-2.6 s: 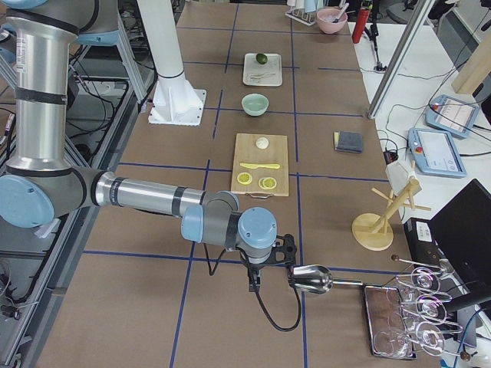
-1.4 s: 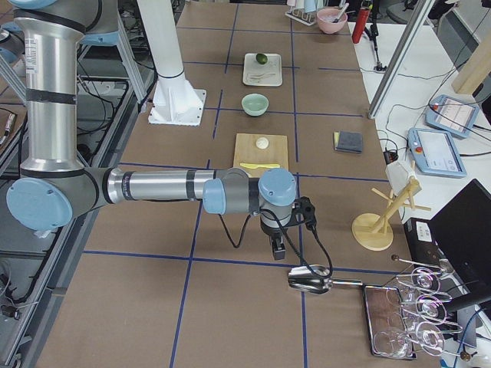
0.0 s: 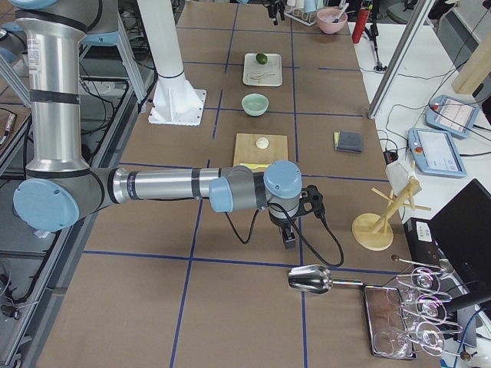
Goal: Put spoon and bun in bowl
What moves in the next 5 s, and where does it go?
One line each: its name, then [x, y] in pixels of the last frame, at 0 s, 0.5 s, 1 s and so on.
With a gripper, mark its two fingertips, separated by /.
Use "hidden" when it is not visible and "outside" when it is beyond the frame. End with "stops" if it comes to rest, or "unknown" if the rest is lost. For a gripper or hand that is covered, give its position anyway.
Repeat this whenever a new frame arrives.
white spoon: [262, 75] [262, 75] [262, 75] [262, 75] [262, 75] [262, 75] [262, 75] [262, 74] [261, 84] [260, 94] [260, 98]
left gripper (near arm): [290, 248]/[289, 242] [290, 249]/[289, 243] [289, 249]/[288, 244] [289, 249]/[288, 244] [289, 249]/[288, 244] [289, 249]/[288, 244] [289, 249]/[288, 244] [289, 248]/[288, 243] [289, 248]/[288, 243] [289, 248]/[288, 243] [293, 235]/[292, 230]
right gripper (far arm): [276, 25]/[275, 22] [275, 48]/[274, 45] [273, 64]/[272, 61] [271, 69]/[270, 66] [269, 75]/[268, 71] [269, 76]/[268, 73] [269, 76]/[268, 73] [271, 75]/[270, 72] [269, 84]/[268, 81] [267, 94]/[266, 91] [272, 82]/[272, 79]

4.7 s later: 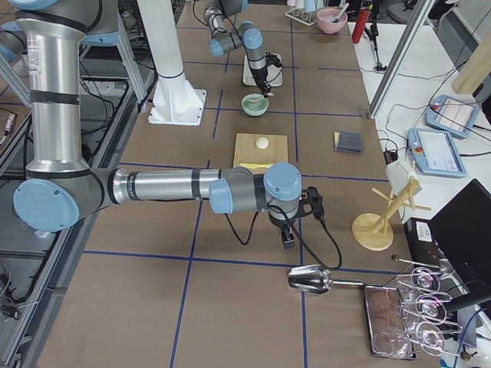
round white bun: [262, 143] hidden hidden hidden hidden [262, 143] [262, 143] [262, 143] [262, 143] [262, 141] [259, 122]
left gripper (near arm): [288, 248]/[288, 243] [295, 229]/[294, 224] [301, 210]/[299, 205] [302, 187]/[301, 182] [292, 153]/[291, 149] [280, 133]/[279, 129] [269, 138]/[268, 134] [266, 142]/[265, 137] [262, 146]/[262, 140] [262, 142]/[261, 137] [257, 122]/[257, 117]
right gripper (far arm): [266, 97]/[265, 94] [275, 75]/[274, 72] [283, 53]/[283, 49] [289, 37]/[289, 33] outside outside outside outside outside outside outside

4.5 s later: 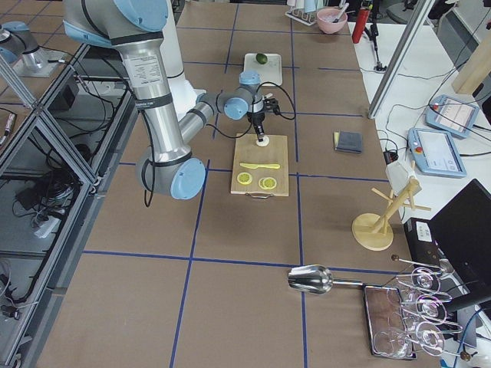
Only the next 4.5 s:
round white bun: [262, 141] [259, 121] [256, 103] [257, 106] hidden hidden [257, 107] stops
left gripper (near arm): [262, 142]/[261, 137] [257, 121]/[257, 117] [255, 102]/[255, 98] [273, 105]/[273, 101] [298, 131]/[302, 126] [296, 177]/[302, 173] [275, 231]/[280, 228] [271, 245]/[275, 243] [273, 244]/[277, 241] [276, 243]/[279, 240]

